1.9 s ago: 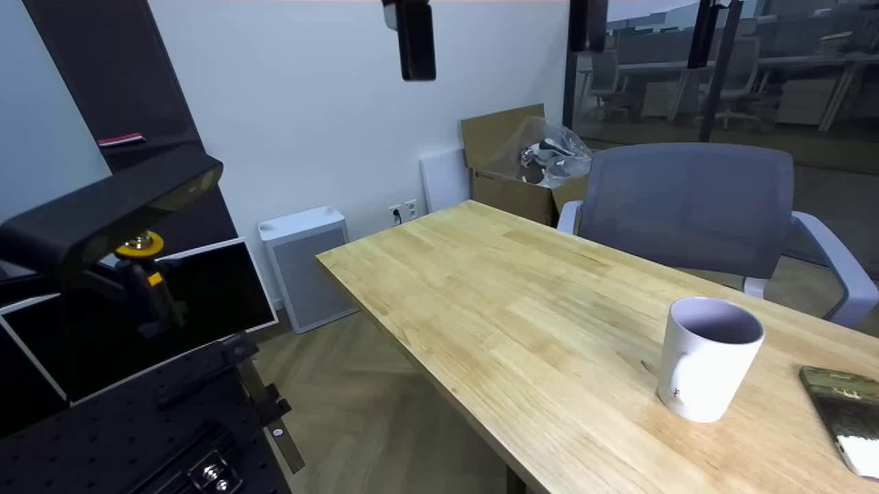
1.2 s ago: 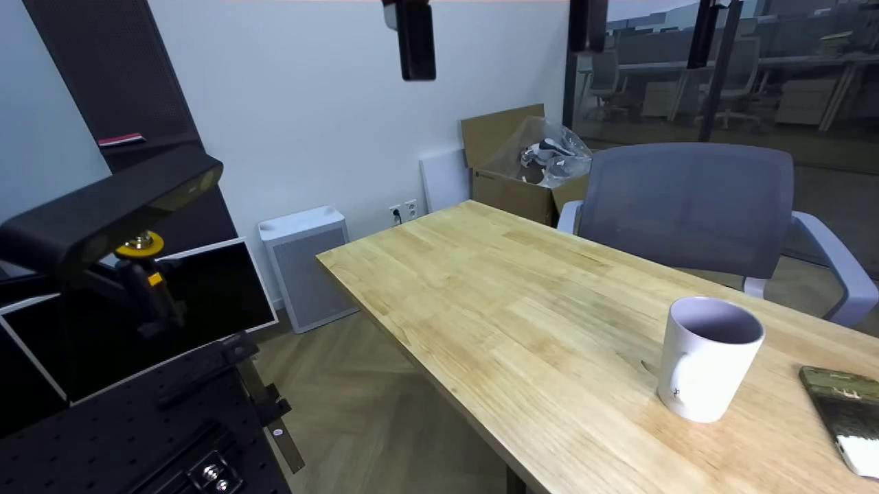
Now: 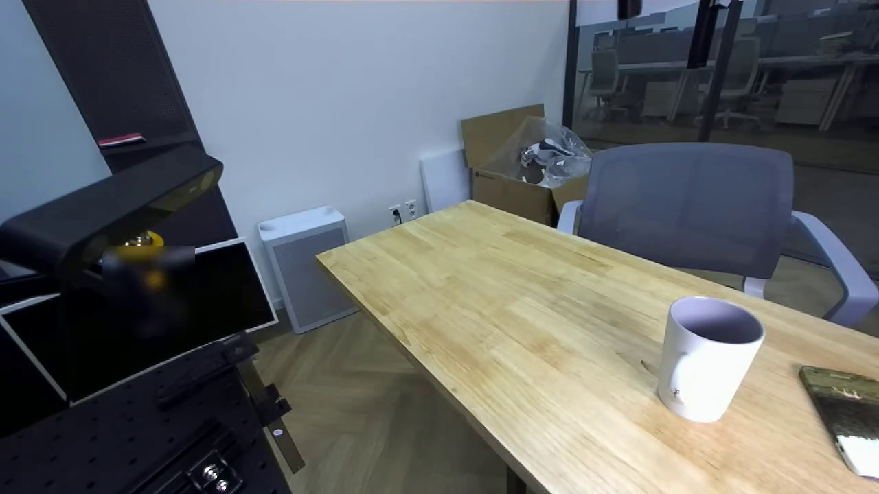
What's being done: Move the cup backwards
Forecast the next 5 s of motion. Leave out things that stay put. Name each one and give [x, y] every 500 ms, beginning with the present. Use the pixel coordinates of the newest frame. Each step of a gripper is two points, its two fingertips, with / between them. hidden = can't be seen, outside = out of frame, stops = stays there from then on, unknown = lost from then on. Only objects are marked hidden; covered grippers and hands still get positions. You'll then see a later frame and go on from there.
gripper: outside/[642, 11] outside/[754, 24] outside/[772, 38] outside/[772, 38] outside/[772, 38] outside/[758, 66] outside/[784, 87] outside/[757, 115] [821, 143]/[715, 139] [757, 176]/[666, 168] [730, 215]/[644, 201]

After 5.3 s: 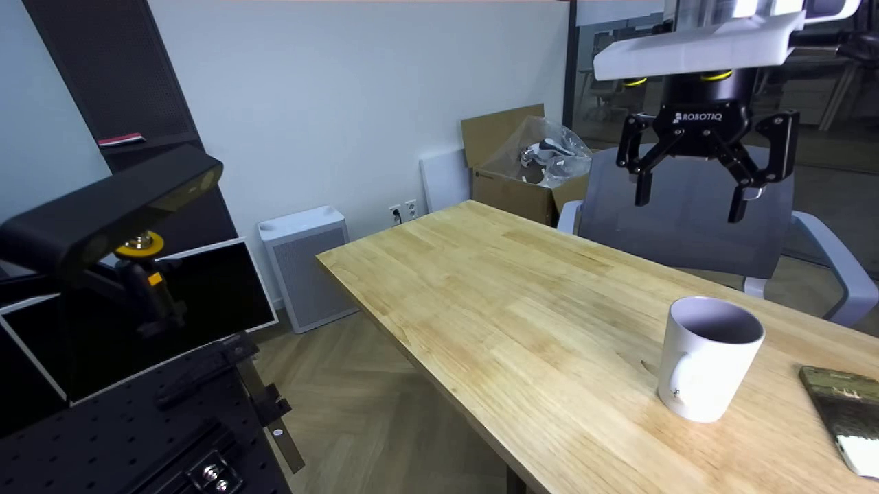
white mug: [710, 358] [710, 358] [710, 358] [710, 358] [710, 358] [710, 358] [710, 358] [710, 358] [723, 365] [746, 383] [758, 358]
gripper: [732, 220]/[646, 206] [730, 224]/[644, 209] [716, 258]/[633, 238] [714, 283]/[634, 260] [709, 307]/[632, 281] [720, 322]/[640, 294] [724, 344]/[643, 313] [718, 355]/[651, 328] [698, 352]/[672, 342] [704, 359]/[695, 355] [723, 337]/[714, 334]

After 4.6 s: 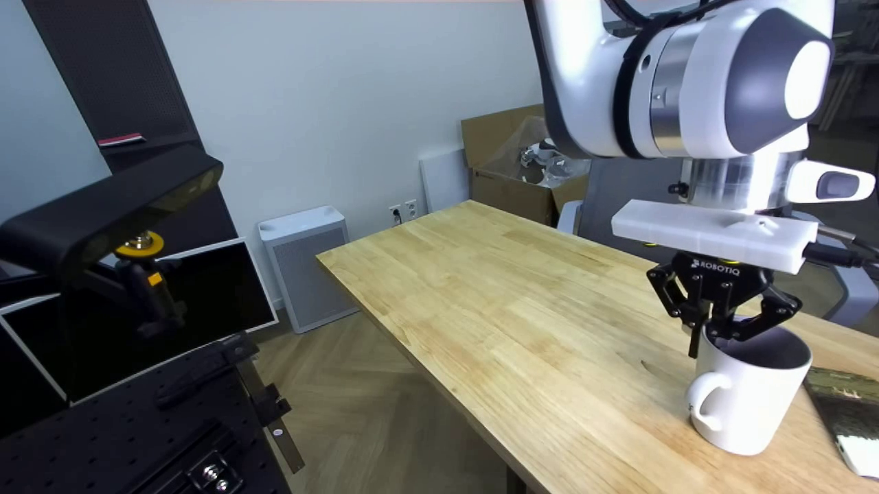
white mug: [750, 387] [760, 351] [753, 324] [743, 318] [721, 298] [702, 293] [698, 291] stops
gripper: [707, 360]/[698, 356] [726, 329]/[717, 326] [712, 302]/[703, 299] [714, 304]/[706, 301] [690, 283]/[683, 281] [672, 277]/[665, 275] [669, 278]/[663, 276] [665, 275]/[659, 274] [665, 275]/[659, 273] [679, 284]/[646, 275] [703, 272]/[640, 260]

